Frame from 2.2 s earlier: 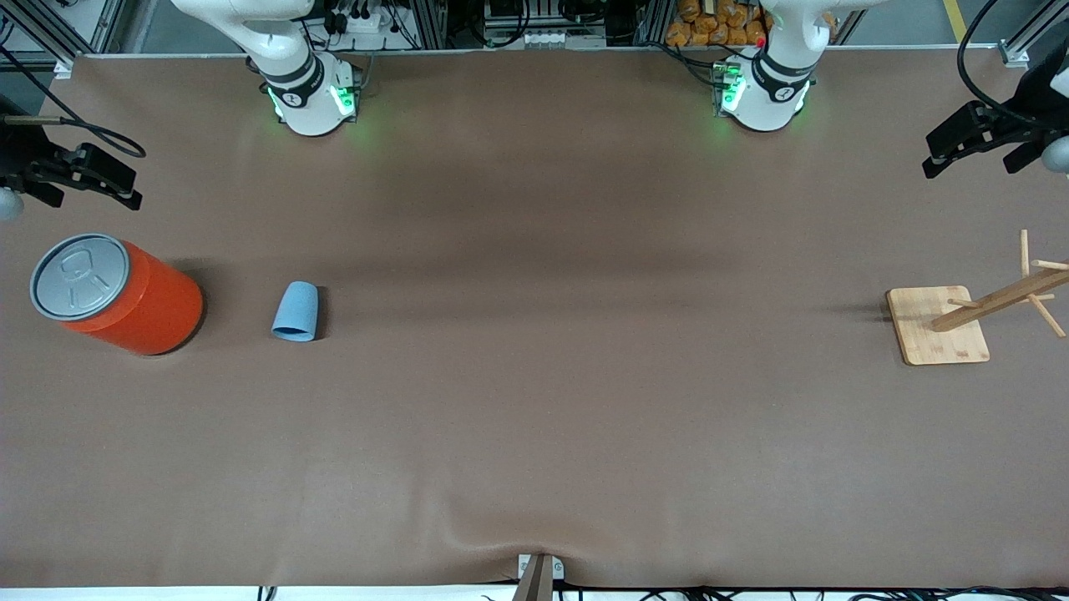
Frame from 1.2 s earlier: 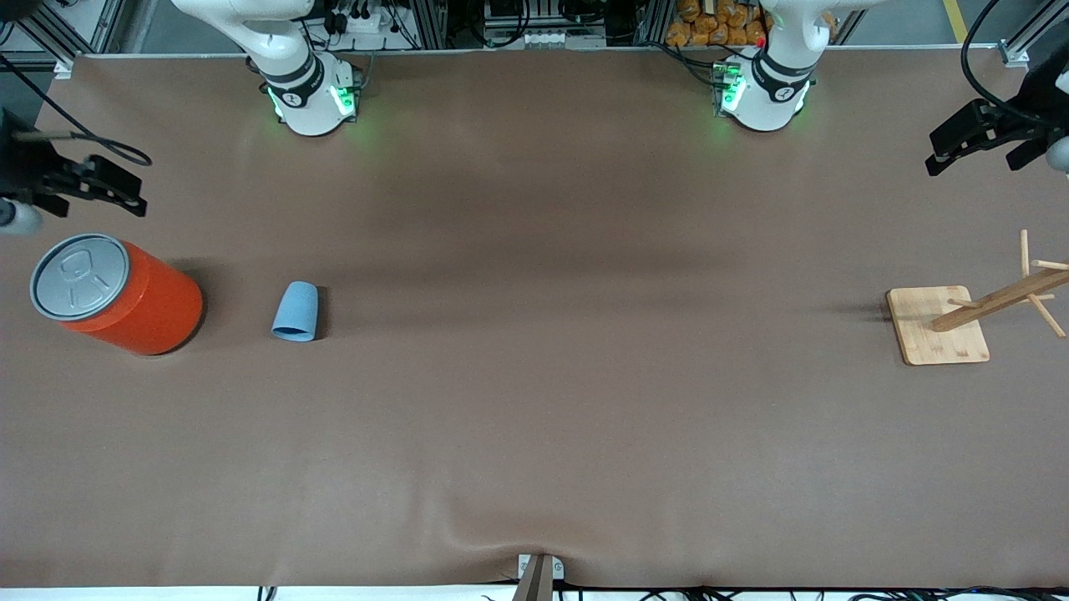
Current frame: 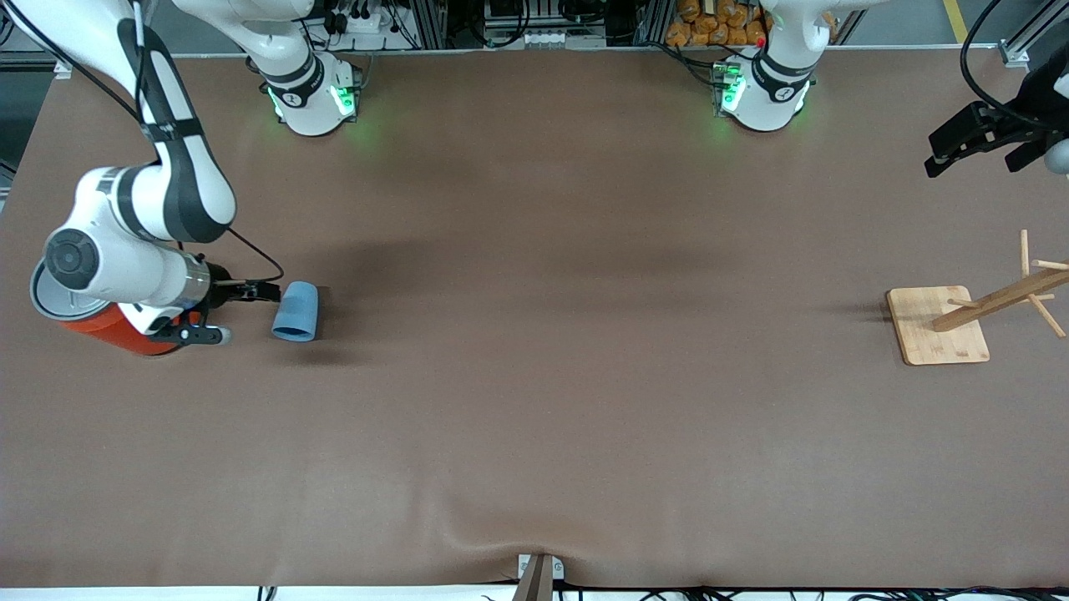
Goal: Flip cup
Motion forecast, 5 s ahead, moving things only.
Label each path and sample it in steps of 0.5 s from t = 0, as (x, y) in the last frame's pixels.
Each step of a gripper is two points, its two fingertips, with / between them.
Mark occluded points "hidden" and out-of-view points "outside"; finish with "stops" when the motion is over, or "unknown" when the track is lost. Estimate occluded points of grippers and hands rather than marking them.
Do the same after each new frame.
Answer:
light blue cup: (296, 312) (296, 312) (299, 311) (305, 311) (315, 317) (351, 322) (416, 309) (486, 292) (557, 276) (580, 268) (584, 275)
robot's left gripper: (931, 172)/(1005, 166) (931, 172)/(1005, 166) (931, 172)/(1004, 166) (930, 172)/(1004, 166) (930, 172)/(1004, 166) (930, 172)/(1004, 166) (929, 172)/(1003, 166) (928, 173)/(1001, 167) (912, 179)/(982, 174) (899, 197)/(959, 192) (884, 205)/(940, 200)
robot's right gripper: (230, 295)/(274, 296) (252, 311)/(293, 313) (263, 316)/(303, 318) (269, 321)/(305, 323) (279, 322)/(315, 322) (317, 328)/(354, 323) (423, 321)/(462, 308) (522, 307)/(548, 280) (562, 291)/(574, 258) (582, 280)/(592, 249) (590, 277)/(596, 264)

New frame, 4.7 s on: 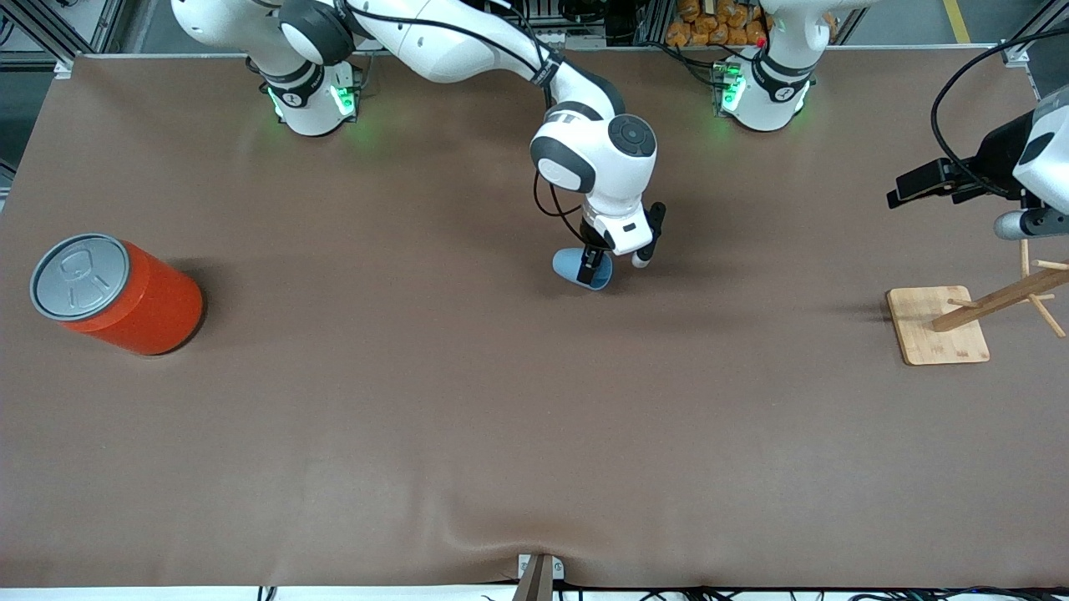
robot's left gripper: (892, 202)/(950, 197) (860, 210)/(912, 206) (804, 229)/(846, 226) (750, 241)/(786, 240) (726, 253)/(753, 260) (705, 256)/(722, 270) (687, 264)/(697, 278) (670, 261)/(679, 275) (645, 263)/(652, 276) (626, 267)/(632, 279) (613, 268)/(619, 279)
robot's right gripper: (584, 281)/(594, 251) (592, 275)/(596, 267) (587, 279)/(593, 265) (545, 299)/(570, 261) (427, 350)/(471, 315) (278, 378)/(333, 354) (189, 363)/(247, 353) (135, 277)/(201, 285) (87, 192)/(151, 204) (88, 191)/(152, 203) (72, 197)/(141, 204)

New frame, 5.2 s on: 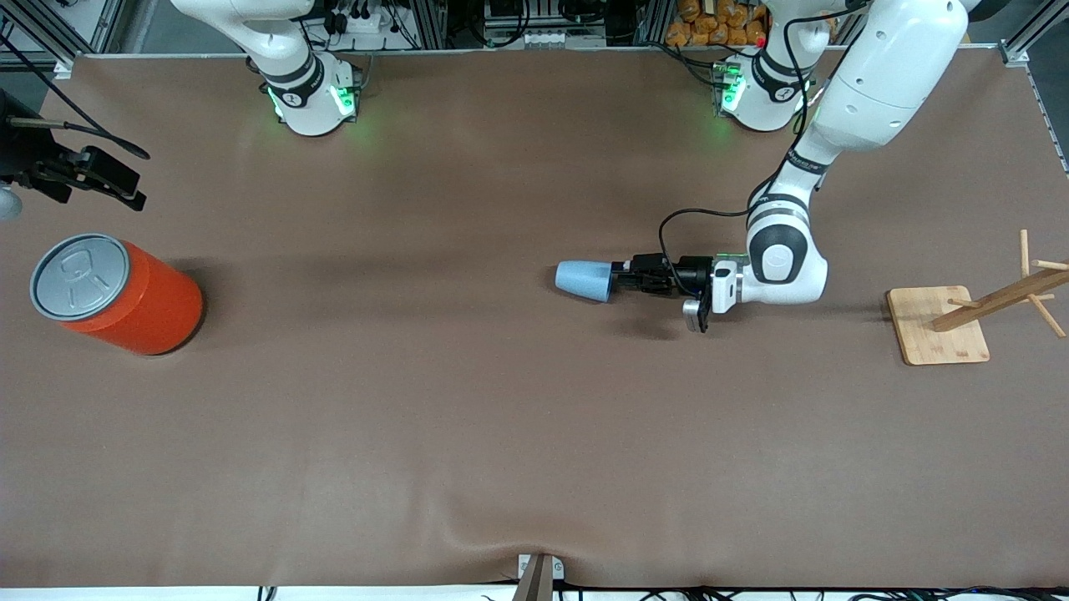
light blue cup: (585, 280) (585, 280) (585, 281) (591, 289) (622, 303) (696, 311) (770, 318) (808, 323) (799, 327) (792, 334) (792, 334)
robot's left gripper: (611, 268)/(617, 279) (602, 269)/(607, 280) (595, 272)/(596, 273) (601, 281)/(602, 282) (632, 296)/(632, 297) (691, 304)/(692, 304) (776, 307)/(778, 307) (802, 318)/(804, 318) (787, 329)/(790, 328) (782, 338)/(784, 337) (777, 346)/(808, 337)

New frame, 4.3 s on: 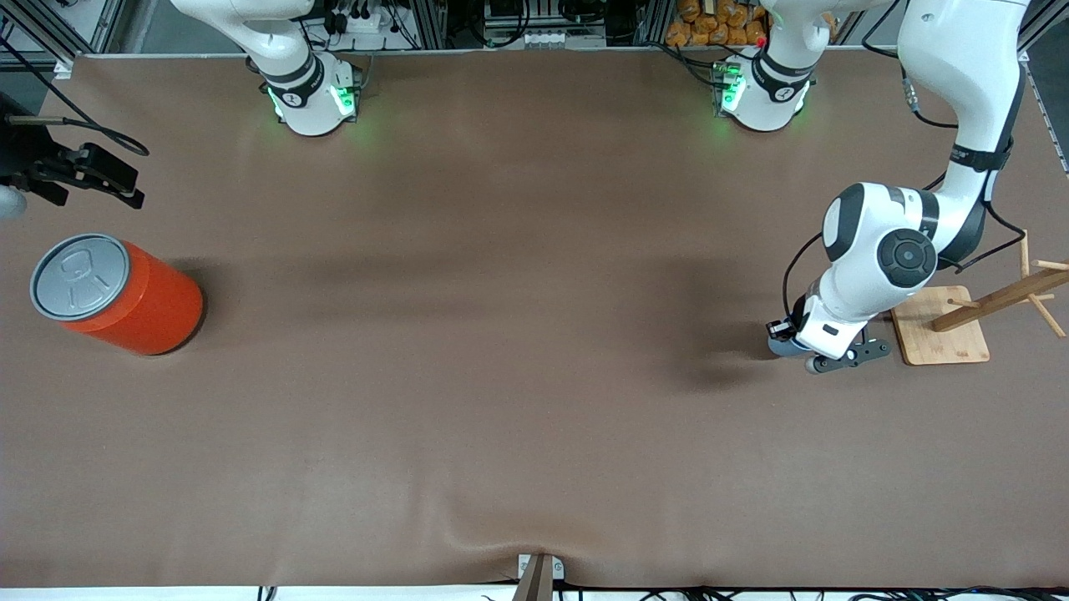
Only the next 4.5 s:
robot's left gripper: (782, 337)/(784, 337) (776, 342)/(797, 336) (796, 341)/(844, 327) (835, 318)/(892, 307) (861, 269)/(928, 260) (861, 238)/(932, 239) (875, 213)/(948, 215) (879, 213)/(952, 214) (892, 213)/(966, 213) (912, 209)/(986, 207)

